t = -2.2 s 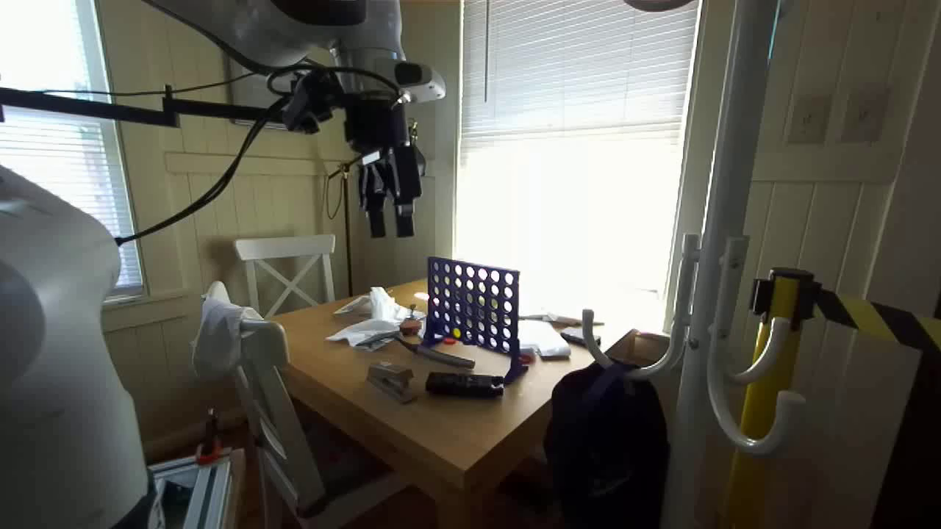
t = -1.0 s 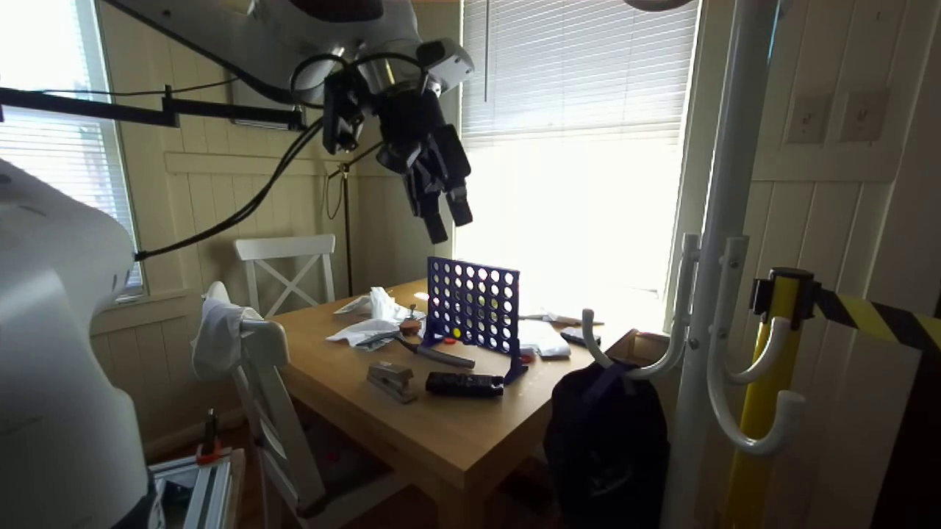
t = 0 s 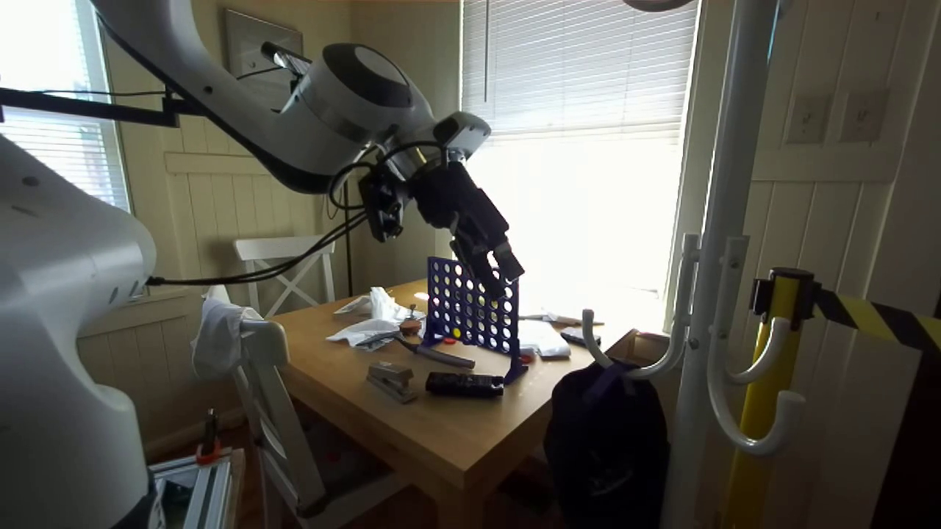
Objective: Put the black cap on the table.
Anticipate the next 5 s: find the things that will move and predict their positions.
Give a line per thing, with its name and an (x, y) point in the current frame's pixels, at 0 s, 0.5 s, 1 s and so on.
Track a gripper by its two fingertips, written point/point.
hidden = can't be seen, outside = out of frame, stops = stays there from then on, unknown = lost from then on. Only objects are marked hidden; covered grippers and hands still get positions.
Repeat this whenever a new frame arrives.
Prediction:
gripper: (518, 275)/(502, 295) (531, 282)/(519, 304) (551, 328)/(537, 344) (565, 350)/(548, 361) (565, 344)/(549, 353) (581, 359)/(566, 365) (596, 375)/(581, 378) (606, 375)/(592, 379) (607, 375)/(596, 380) (612, 378)/(605, 384) (610, 374)/(605, 380)

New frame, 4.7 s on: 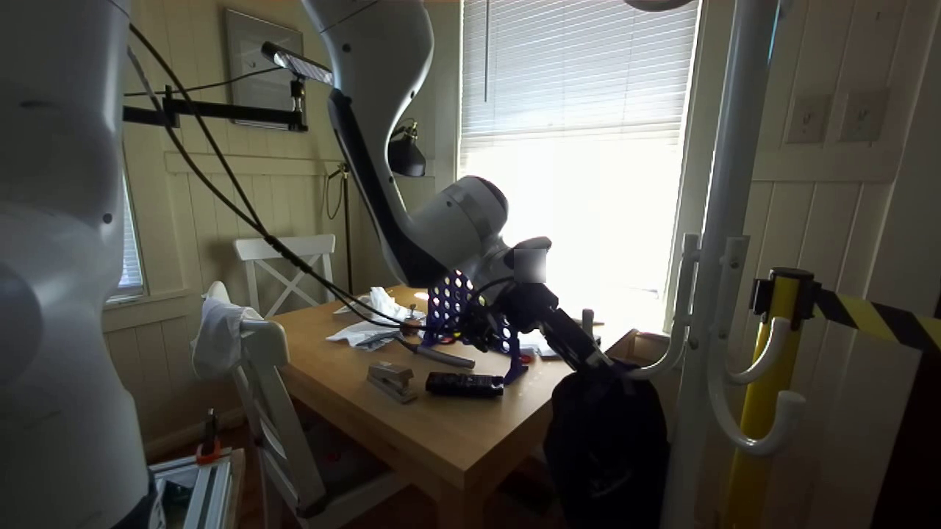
black cap: (606, 447) (599, 445) (606, 443) (612, 442) (606, 445) (612, 446) (612, 447) (609, 445) (609, 438) (606, 429) (592, 406)
gripper: (611, 378)/(606, 383) (607, 371)/(604, 377) (612, 356)/(608, 365) (616, 356)/(611, 365) (614, 361)/(609, 370) (610, 382)/(604, 391) (617, 380)/(611, 390) (629, 380)/(623, 389) (629, 375)/(626, 381) (625, 365)/(625, 366) (604, 333)/(604, 334)

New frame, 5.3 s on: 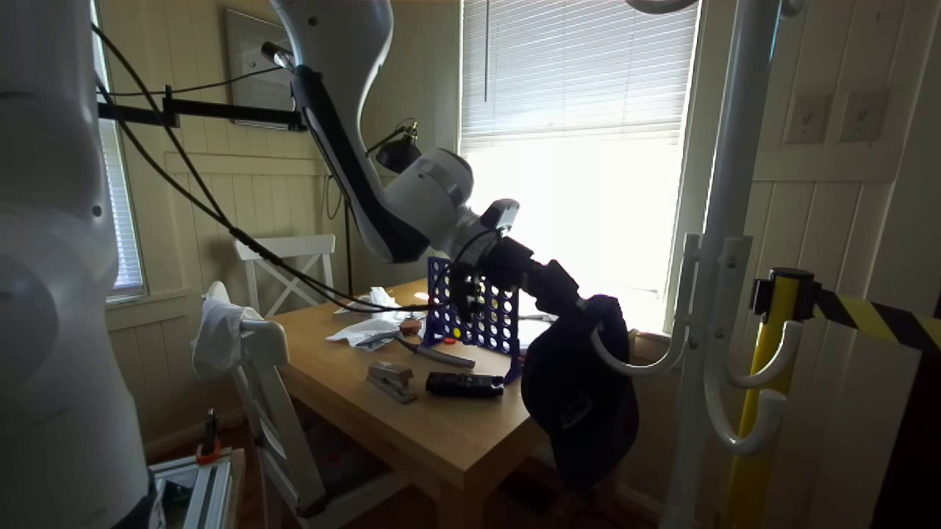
black cap: (581, 389) (549, 351) (517, 312) (482, 304) (447, 313) (422, 305) (400, 303) (392, 306) (389, 309) (413, 317) (432, 335)
gripper: (600, 317)/(599, 318) (587, 281)/(586, 282) (549, 254)/(548, 254) (501, 246)/(500, 246) (457, 261)/(456, 261) (426, 258)/(425, 257) (406, 263)/(405, 262) (394, 263)/(393, 263) (400, 277)/(399, 277) (451, 303)/(450, 302) (471, 332)/(470, 332)

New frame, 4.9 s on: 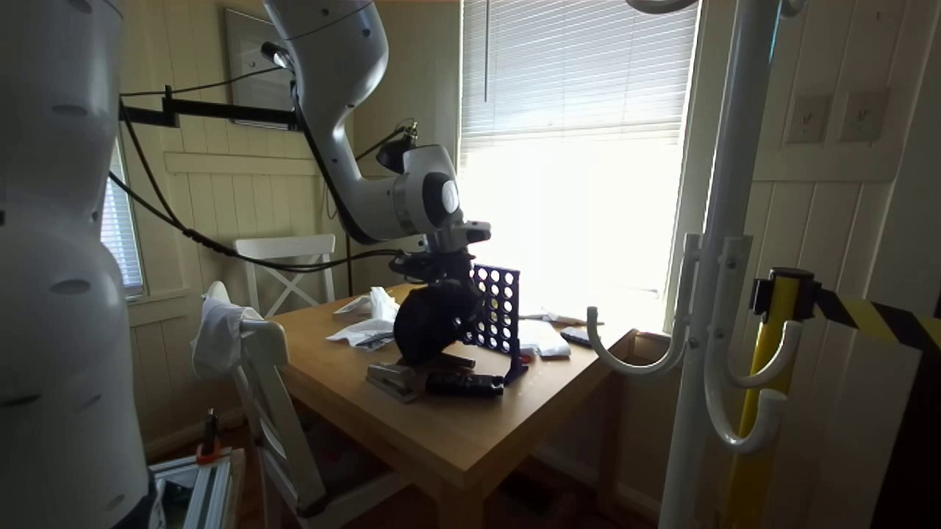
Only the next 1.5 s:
black cap: (431, 332) (442, 353) (451, 366) (451, 367)
gripper: (470, 328)/(469, 327) (479, 355)/(473, 353) (482, 333)/(465, 330) (457, 265)/(440, 273)

